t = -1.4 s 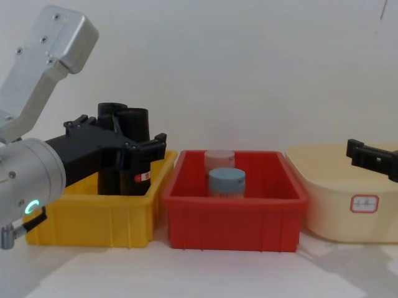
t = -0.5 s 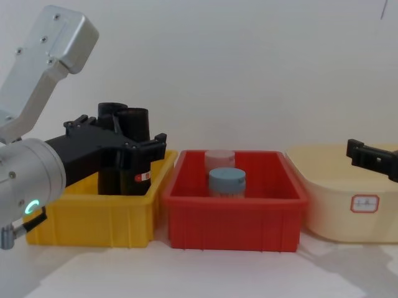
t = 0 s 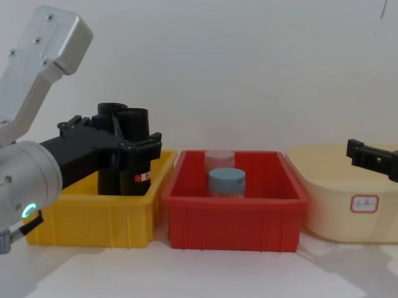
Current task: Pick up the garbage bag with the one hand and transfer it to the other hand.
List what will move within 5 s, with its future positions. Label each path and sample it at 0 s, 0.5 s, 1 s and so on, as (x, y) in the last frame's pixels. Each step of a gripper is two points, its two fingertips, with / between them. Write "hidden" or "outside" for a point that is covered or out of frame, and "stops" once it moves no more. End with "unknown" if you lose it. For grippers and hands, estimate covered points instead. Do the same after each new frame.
black garbage bag roll: (134, 164) (134, 164) (134, 164) (134, 164) (134, 162) (133, 161) (144, 110) (189, 54) (252, 69) (315, 85) (366, 96)
robot's left gripper: (108, 119)/(161, 139) (99, 119)/(152, 136) (103, 127)/(154, 142) (112, 124)/(160, 137) (115, 124)/(155, 133) (124, 125)/(149, 129) (136, 72)/(161, 77) (185, 8)/(211, 14) (255, 11)/(279, 16) (331, 42)/(357, 45) (366, 49)/(394, 52)

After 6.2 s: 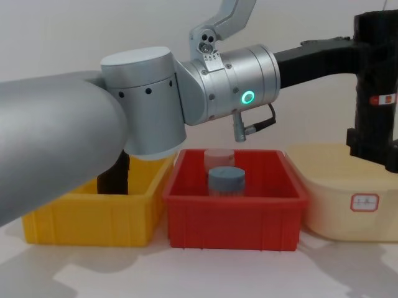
robot's left gripper: (375, 36)/outside (375, 35)/outside (375, 35)/outside (375, 35)/outside (370, 34)/outside (363, 34)/outside (363, 34)/outside (363, 34)/outside (363, 34)/outside (357, 32)/outside (316, 10)/(375, 18)
robot's right gripper: (348, 131)/outside (337, 124)/(397, 108) (323, 124)/(378, 111) (337, 124)/(368, 120) (346, 120)/(372, 118) (359, 116)/(385, 115) outside outside outside outside (381, 47)/outside

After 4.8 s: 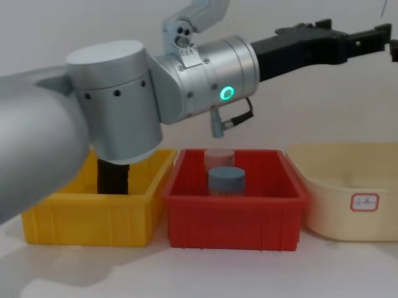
robot's left gripper: (334, 21)/(392, 27) outside outside outside/(246, 1) outside/(238, 4) outside/(235, 4) stops
robot's right gripper: (391, 42)/outside (363, 60)/outside (327, 86)/(377, 66) (295, 111)/(342, 93) (248, 133)/(293, 119) (205, 149)/(249, 136) (185, 151)/(229, 140) (200, 142)/(242, 134) (206, 150)/(248, 142) (203, 161)/(244, 152) (208, 165)/(248, 158)

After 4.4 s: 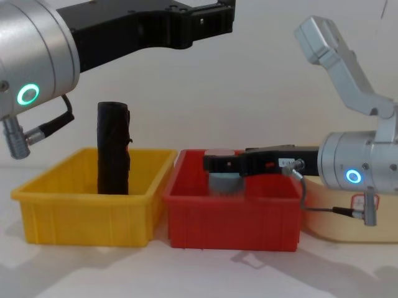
blue-lidded toothpick jar: (227, 199) (227, 199) (227, 199) (227, 199) (227, 194) (235, 170) (267, 134) (311, 133) (342, 169) (353, 184) (351, 185)
robot's right gripper: (203, 160)/(244, 151) (206, 164)/(247, 157) (210, 170)/(250, 163) (205, 175)/(245, 167) (207, 178)/(238, 171) (214, 149)/(241, 146) (250, 102)/(278, 101) (304, 97)/(333, 95) (335, 114)/(364, 110) (333, 119)/(379, 113) (318, 105)/(363, 99)

